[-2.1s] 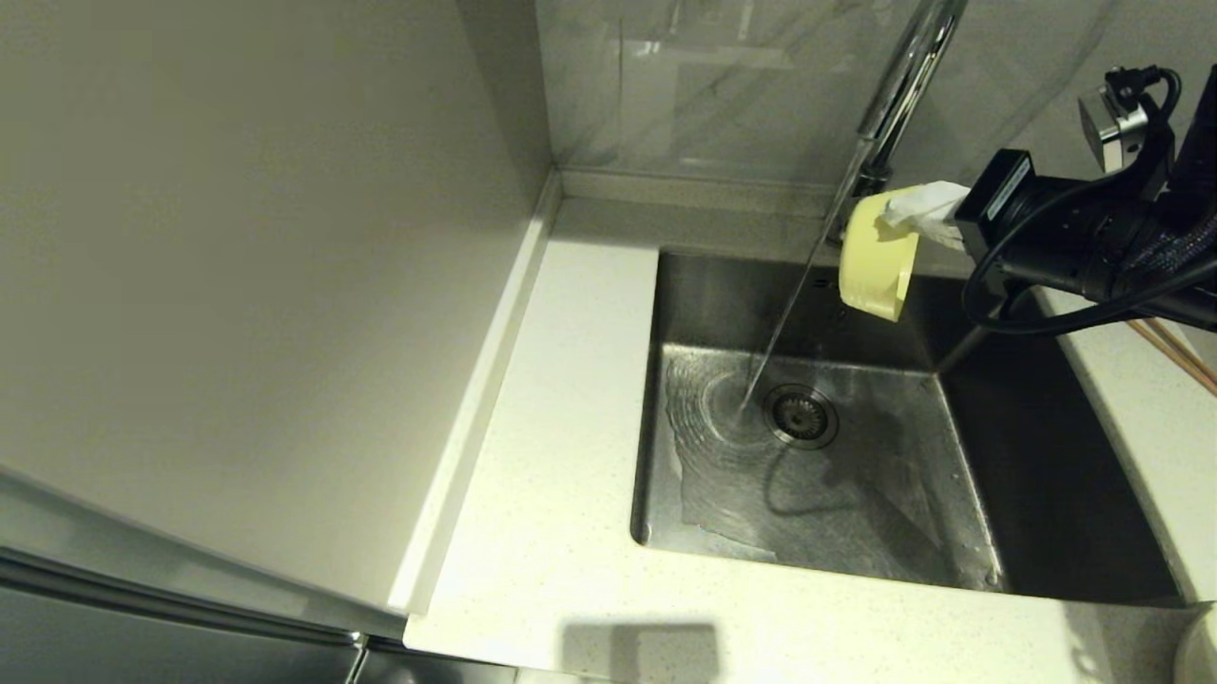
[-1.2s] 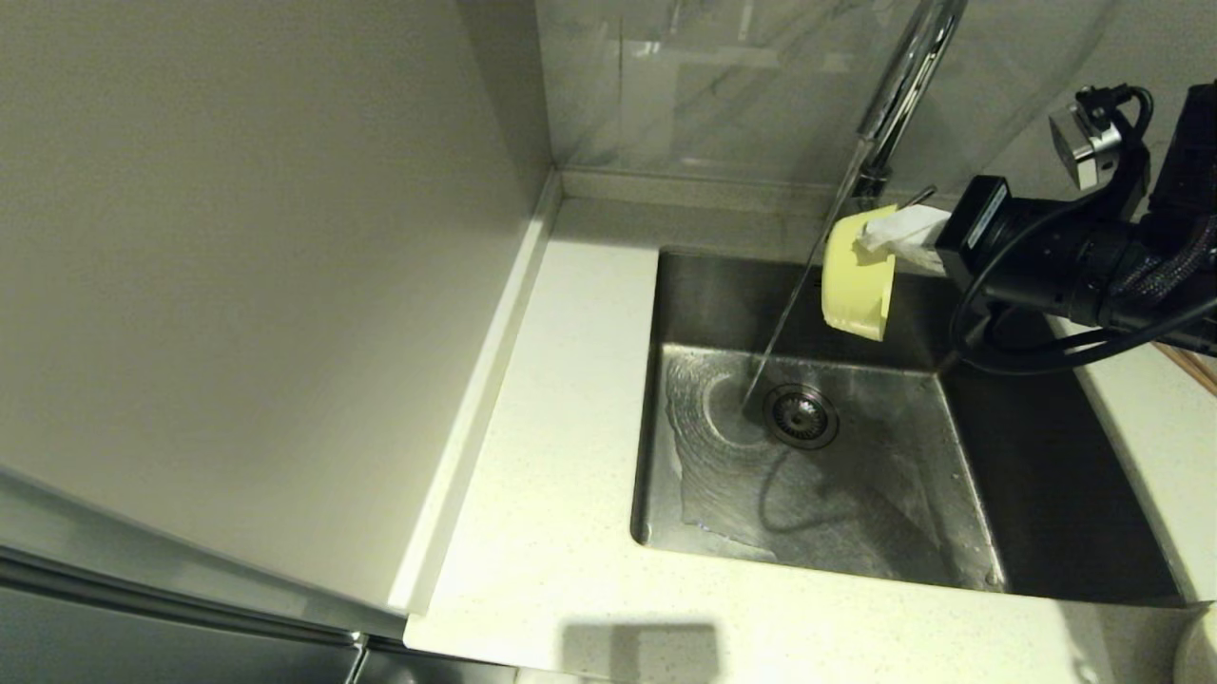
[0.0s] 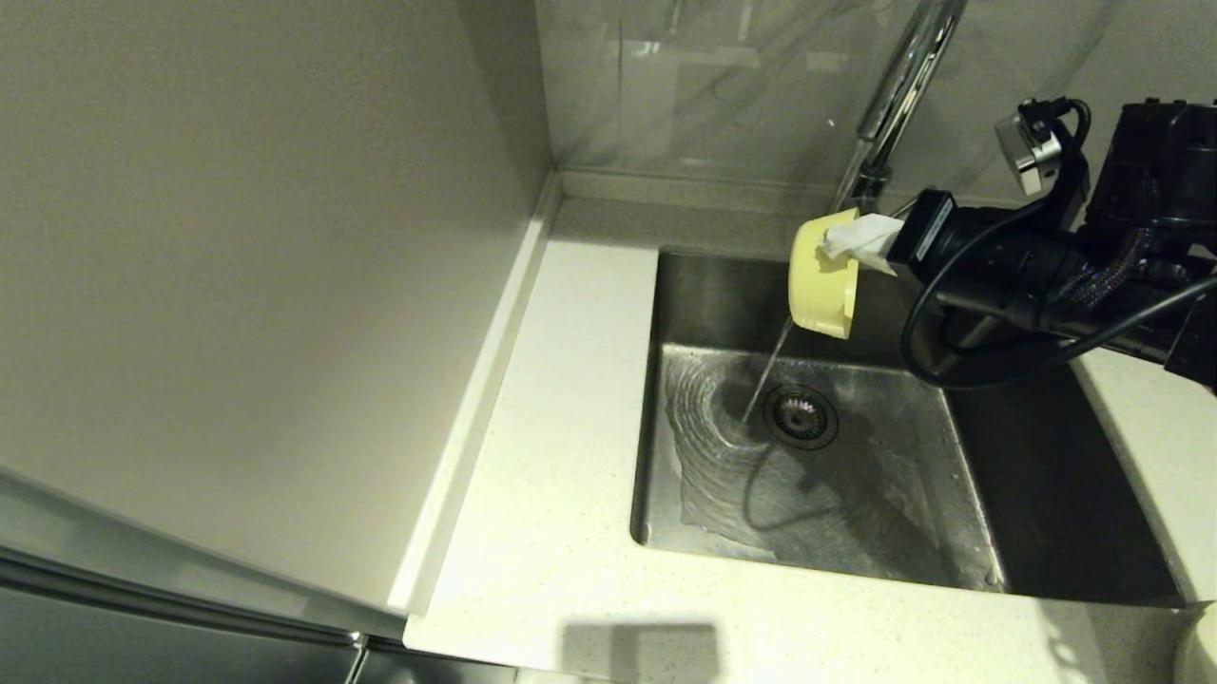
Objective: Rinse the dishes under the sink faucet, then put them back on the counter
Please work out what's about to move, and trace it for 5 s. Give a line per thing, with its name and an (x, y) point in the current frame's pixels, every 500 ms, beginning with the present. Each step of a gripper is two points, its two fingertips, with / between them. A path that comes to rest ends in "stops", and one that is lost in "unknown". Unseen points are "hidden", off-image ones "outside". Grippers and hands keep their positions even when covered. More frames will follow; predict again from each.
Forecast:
yellow bowl: (823, 274) (825, 279) (935, 291) (1021, 326) (1103, 408) (1211, 422) hidden (1215, 448) (1214, 464) (1212, 473) (1211, 475)
robot's right gripper: (830, 241)/(831, 242) (829, 245)/(830, 246) (931, 269)/(932, 271) (1006, 347)/(1007, 348) (1073, 370)/(1075, 370) outside outside (1199, 460)/(1202, 459) (1202, 470)/(1205, 470) (1177, 467)/outside outside

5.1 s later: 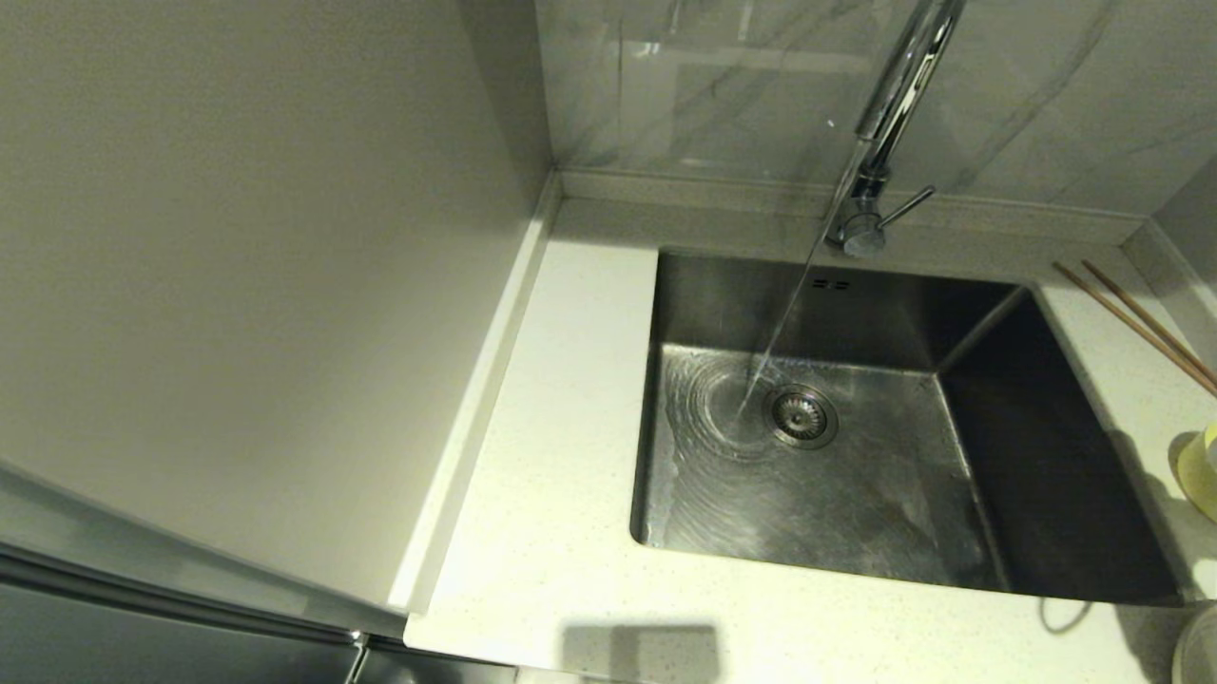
robot's right gripper: outside outside outside (1161, 285)/outside (1121, 323)/(1173, 292) (1115, 321)/(1170, 281) (1102, 319)/(1160, 273) (1103, 299)/(1164, 252) (1098, 262)/(1168, 211) (1096, 261)/(1174, 203) (1116, 262)/(1199, 206)

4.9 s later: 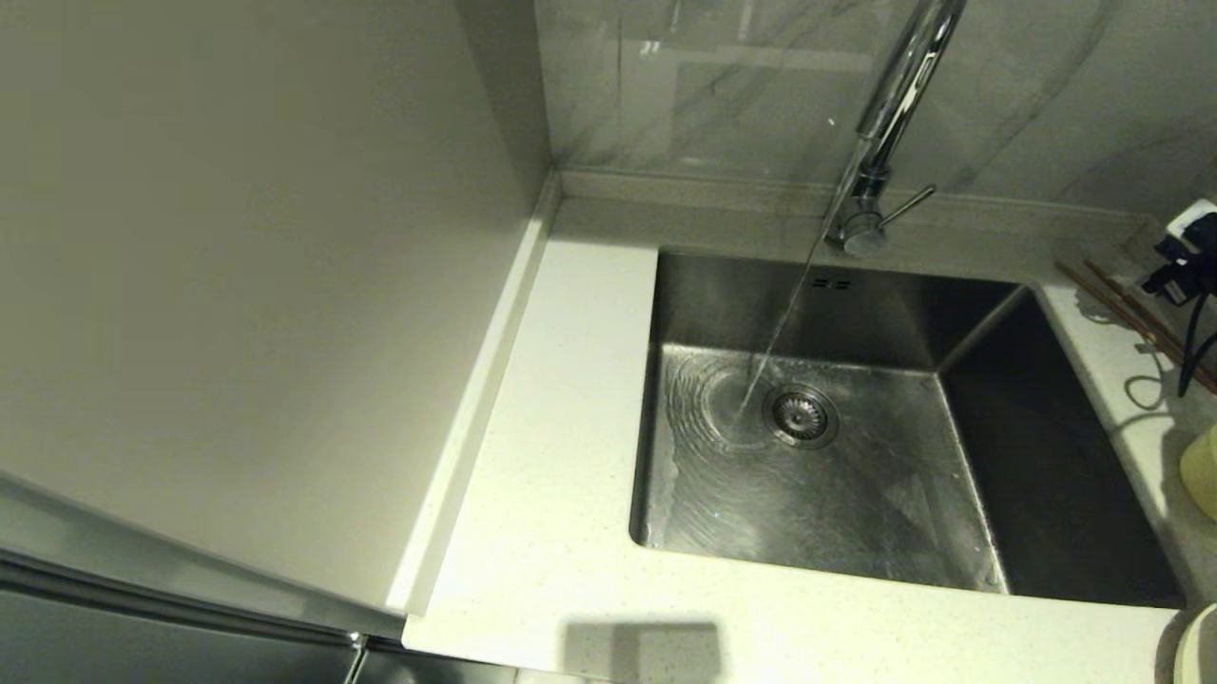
robot's right gripper: (1111, 262)/(1192, 205) (1125, 263)/(1208, 205) (1123, 268)/(1203, 210) (1119, 272)/(1198, 214) (1110, 277)/(1187, 220) (1101, 296)/(1177, 248) (1125, 274)/(1176, 244) (1161, 276)/(1163, 275) (1155, 286)/(1157, 285) (1156, 301)/(1158, 300) (1145, 307)/(1147, 306)

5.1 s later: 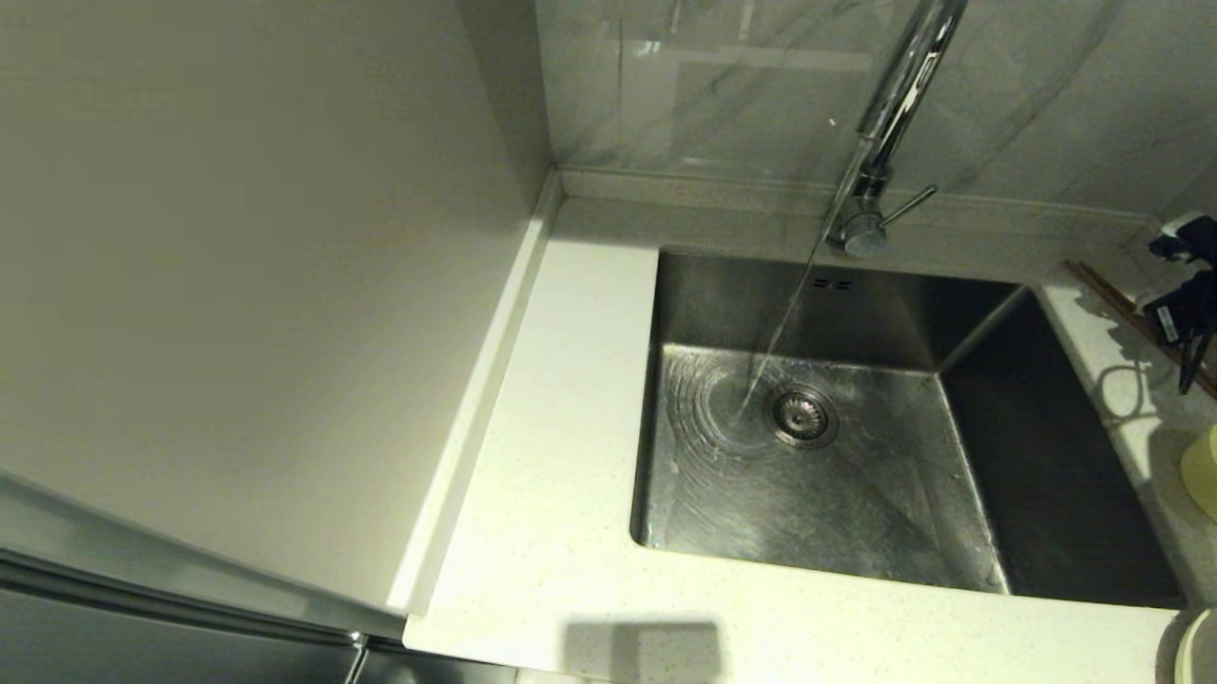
robot's right gripper: (1144, 307)/(1146, 306) (1160, 294)/(1161, 293) (1166, 286)/(1168, 285) (1158, 301)/(1160, 300) (1155, 310)/(1157, 309) (1149, 315)/(1151, 314) (1165, 284)/(1167, 283) (1161, 297)/(1163, 296) (1152, 306)/(1154, 305) stops

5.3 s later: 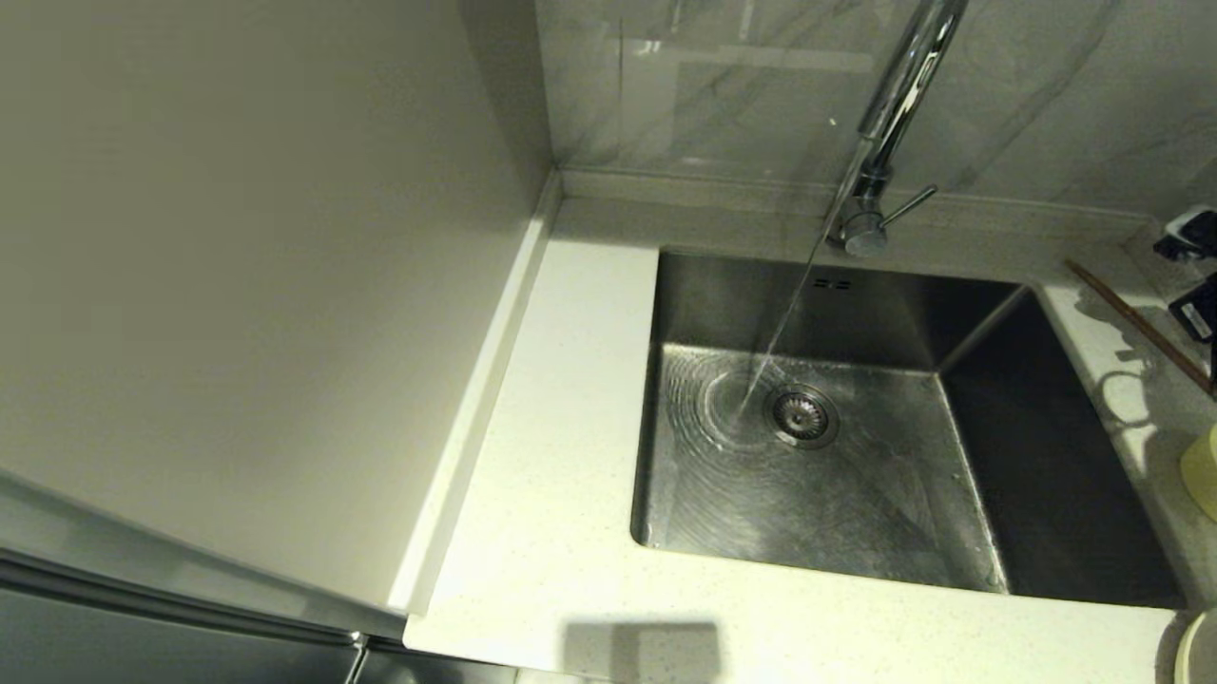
wooden chopstick: (1145, 332) (1145, 335) (1143, 336) (1141, 349) (1135, 350) (1135, 350) (1135, 350) (1130, 350) (1119, 355) (1115, 359) (1114, 363)
wooden chopstick: (1148, 331) (1147, 333) (1147, 334) (1145, 345) (1139, 346) (1139, 346) (1139, 346) (1134, 347) (1123, 352) (1118, 355) (1118, 361)
robot's right gripper: (1188, 298)/(1190, 297) (1183, 337)/(1184, 336) (1166, 348)/(1168, 347) (1166, 364)/(1168, 363) (1170, 361)/(1171, 360) (1165, 350)/(1167, 349) (1155, 343)/(1157, 342) (1149, 354)/(1151, 353) (1128, 361)/(1130, 360) stops

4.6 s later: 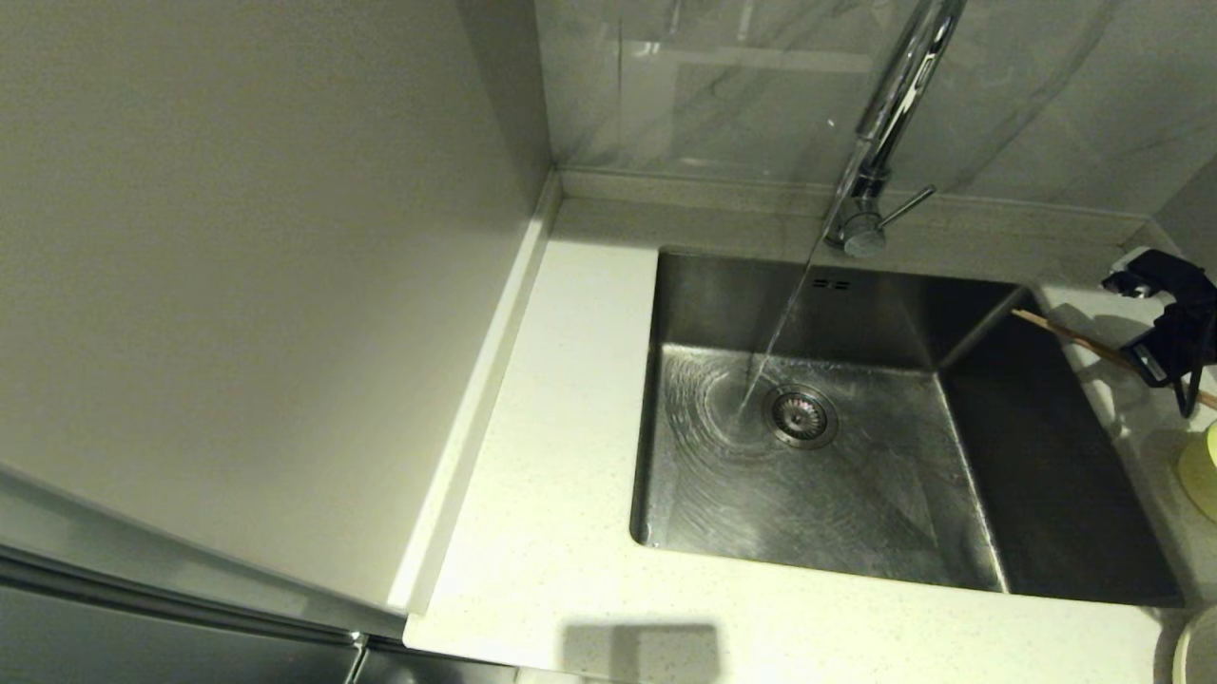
robot's right gripper: (1125, 359)/(1126, 358) (1126, 365)/(1127, 364) (1125, 367)/(1126, 367) (1126, 341)/(1127, 340) (1113, 316)/(1115, 315) (1118, 326)/(1120, 325) (1113, 331)/(1118, 318) (1090, 352)/(1108, 294) (1098, 403)/(1117, 327) (1075, 420)/(1088, 339) (1049, 392)/(1074, 315)

